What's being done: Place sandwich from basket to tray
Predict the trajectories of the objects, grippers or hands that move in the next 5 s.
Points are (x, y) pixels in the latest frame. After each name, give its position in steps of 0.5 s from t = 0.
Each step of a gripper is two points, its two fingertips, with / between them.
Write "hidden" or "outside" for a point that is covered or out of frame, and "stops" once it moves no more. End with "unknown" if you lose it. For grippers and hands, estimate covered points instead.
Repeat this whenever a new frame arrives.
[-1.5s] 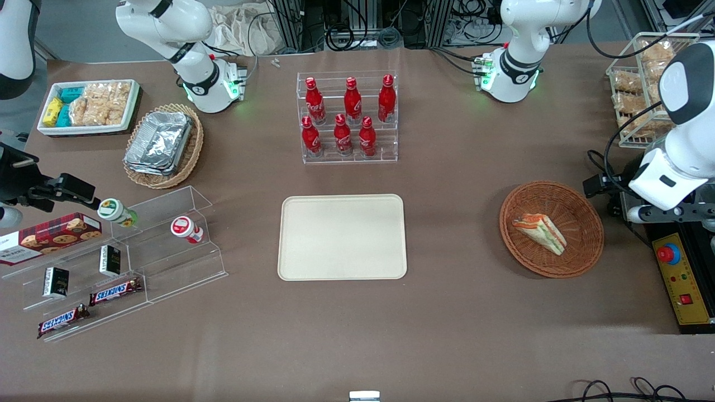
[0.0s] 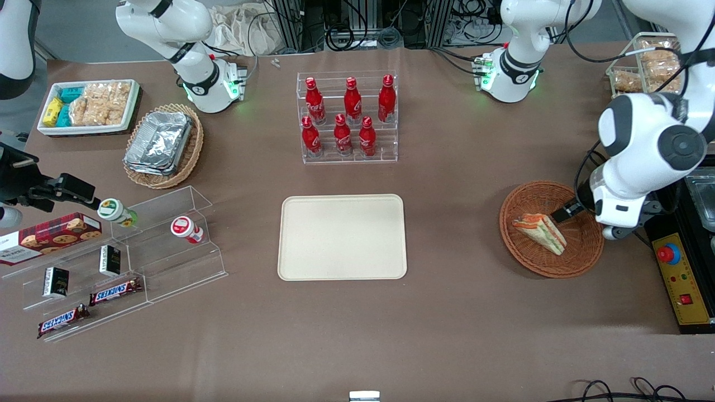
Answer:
wrapped triangular sandwich: (542, 232) (542, 232) (542, 232) (542, 231) (513, 220) (479, 208) (445, 196) (407, 216) (386, 232) stops
gripper: (556, 218)/(582, 200) (541, 233)/(561, 211) (536, 236)/(554, 214) (537, 236)/(546, 223) (555, 225)/(561, 216) (535, 214)/(540, 208) (448, 198)/(454, 195) (395, 204)/(400, 204) (385, 225)/(390, 225) (381, 228)/(398, 228) (426, 219)/(462, 218)

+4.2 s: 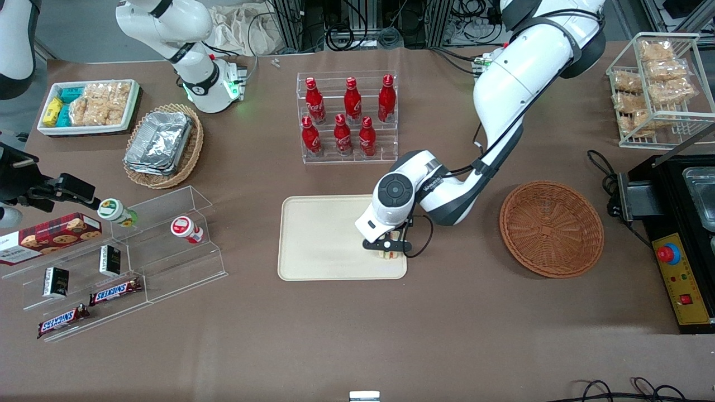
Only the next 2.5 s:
gripper: (383, 228)/(389, 228) (393, 225)/(421, 223) (470, 213)/(508, 213) (558, 198)/(602, 196) (580, 196)/(624, 192) (591, 198)/(633, 191)

